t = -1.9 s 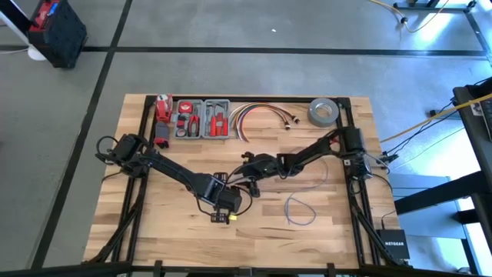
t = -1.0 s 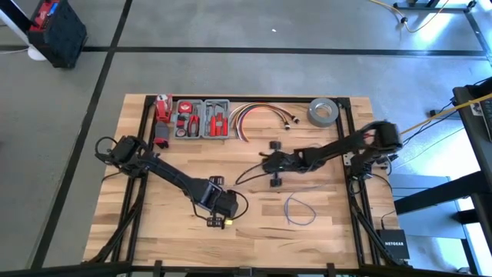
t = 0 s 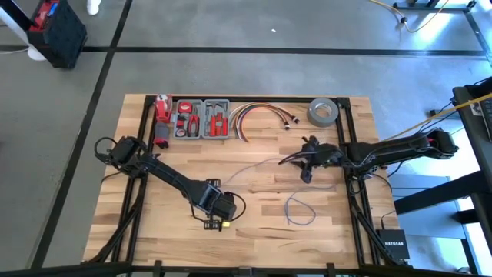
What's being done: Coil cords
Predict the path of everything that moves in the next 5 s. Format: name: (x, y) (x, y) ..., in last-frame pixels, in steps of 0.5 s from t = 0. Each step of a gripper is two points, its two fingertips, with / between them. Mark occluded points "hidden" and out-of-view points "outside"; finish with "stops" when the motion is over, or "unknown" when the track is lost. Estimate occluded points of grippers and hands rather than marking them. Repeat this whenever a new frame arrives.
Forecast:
robot's left gripper: (219, 205)/(219, 207) (220, 205)/(220, 207) (220, 205)/(220, 207) (220, 205)/(220, 207) (219, 205)/(219, 207) (219, 207)/(219, 209) (215, 210)/(214, 212) (211, 210)/(211, 212) (213, 209)/(213, 211) stops
robot's right gripper: (290, 162)/(291, 156) (262, 171)/(262, 161) (232, 182)/(231, 173) (225, 187)/(223, 178) (230, 176)/(230, 175) (267, 157)/(267, 157) (298, 145)/(298, 145) (300, 145)/(301, 144) (274, 161)/(276, 153) (252, 173)/(252, 164) (241, 179)/(239, 173)

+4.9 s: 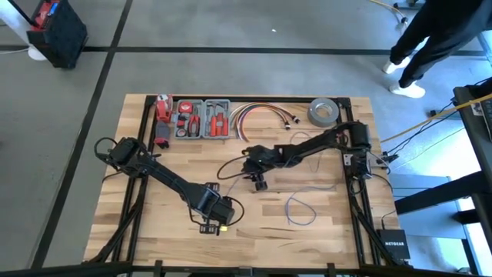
robot's right gripper: (243, 178)/(241, 171) (241, 174)/(241, 174) (260, 163)/(260, 163) (291, 158)/(291, 158) (280, 166)/(280, 164) (271, 168)/(272, 165) (268, 169)/(268, 166) (262, 161)/(263, 153) (260, 165)/(260, 159) (261, 163)/(261, 162) (262, 160)/(262, 160)

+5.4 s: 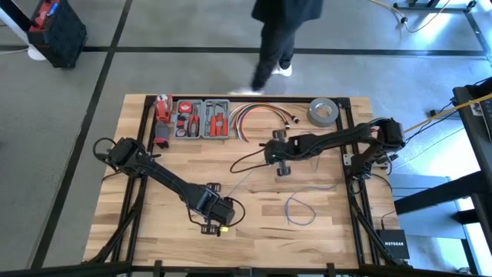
thin lavender cord: (289, 178) (291, 180) (294, 182) (296, 184) (297, 186) (299, 187) (301, 188) (303, 188) stops
robot's left gripper: (217, 212)/(217, 214) (214, 211)/(214, 213) (217, 208)/(217, 210) (239, 205)/(239, 207) (249, 206)/(249, 208) (253, 217)/(253, 219) (249, 215)/(249, 217) (248, 210)/(248, 212) (269, 220)/(269, 223) (261, 217)/(262, 219) (252, 219)/(252, 222)
robot's right gripper: (272, 152)/(272, 152) (295, 149)/(295, 149) (294, 152)/(294, 152) (297, 159)/(299, 153) (294, 178)/(296, 170) (283, 208)/(282, 198) (285, 215)/(285, 206) (293, 218)/(293, 208) (304, 229)/(303, 218) stops

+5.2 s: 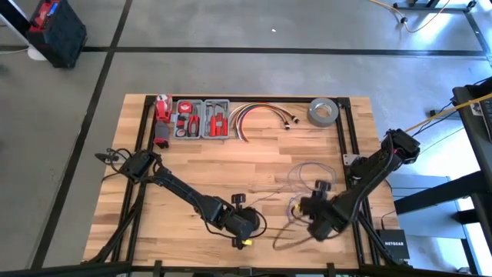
round black spool: (251, 220) (251, 220) (251, 220) (251, 220) (249, 221) (245, 221) (241, 221) stops
robot's left gripper: (252, 219)/(252, 222) (252, 219)/(252, 221) (252, 219)/(252, 222) (252, 219)/(253, 222) (250, 225)/(250, 227) (243, 228)/(243, 230) stops
robot's right gripper: (308, 210)/(309, 200) (306, 197)/(309, 188) (266, 206)/(265, 197) (256, 202)/(256, 196) (267, 187)/(267, 187) (290, 173)/(290, 173) (301, 164)/(301, 164) (292, 172)/(293, 171) (281, 183)/(284, 176) (280, 202)/(280, 189) (261, 212)/(259, 199)

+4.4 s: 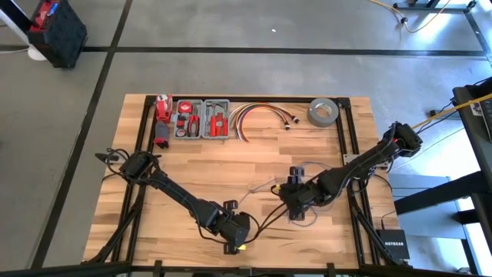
round black spool: (241, 221) (241, 221) (241, 221) (241, 221) (241, 221) (246, 215) (254, 208) (254, 206) (253, 206) (246, 209) (238, 209)
robot's left gripper: (241, 228)/(241, 231) (241, 228)/(241, 231) (241, 228)/(241, 230) (242, 229)/(243, 231) (243, 229)/(243, 231) (237, 229)/(237, 231) (231, 227)/(231, 229) (254, 220)/(254, 222) (258, 207)/(258, 209) (247, 210)/(247, 212) (238, 212)/(238, 214)
robot's right gripper: (283, 200)/(283, 188) (264, 209)/(263, 196) (251, 200)/(251, 189) (252, 198)/(251, 189) (253, 192)/(253, 191) (266, 177)/(266, 177) (282, 171)/(282, 170) (281, 176)/(282, 173) (281, 179)/(282, 173) (281, 180)/(282, 174) (270, 193)/(270, 186)

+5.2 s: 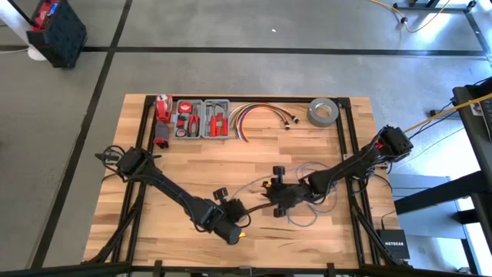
robot's left gripper: (240, 209)/(240, 211) (237, 212)/(238, 214) (237, 212)/(238, 214) (238, 212)/(238, 214) (238, 212)/(238, 214) (238, 212)/(238, 214) (234, 218)/(234, 220) stops
robot's right gripper: (262, 194)/(262, 188) (250, 190)/(250, 183) (250, 192)/(250, 186) (249, 194)/(248, 185) (250, 192)/(249, 187) (252, 186)/(252, 186) (261, 176)/(261, 176) (278, 167)/(278, 167) (265, 176)/(266, 173) (238, 195)/(237, 186) (237, 195)/(236, 192)

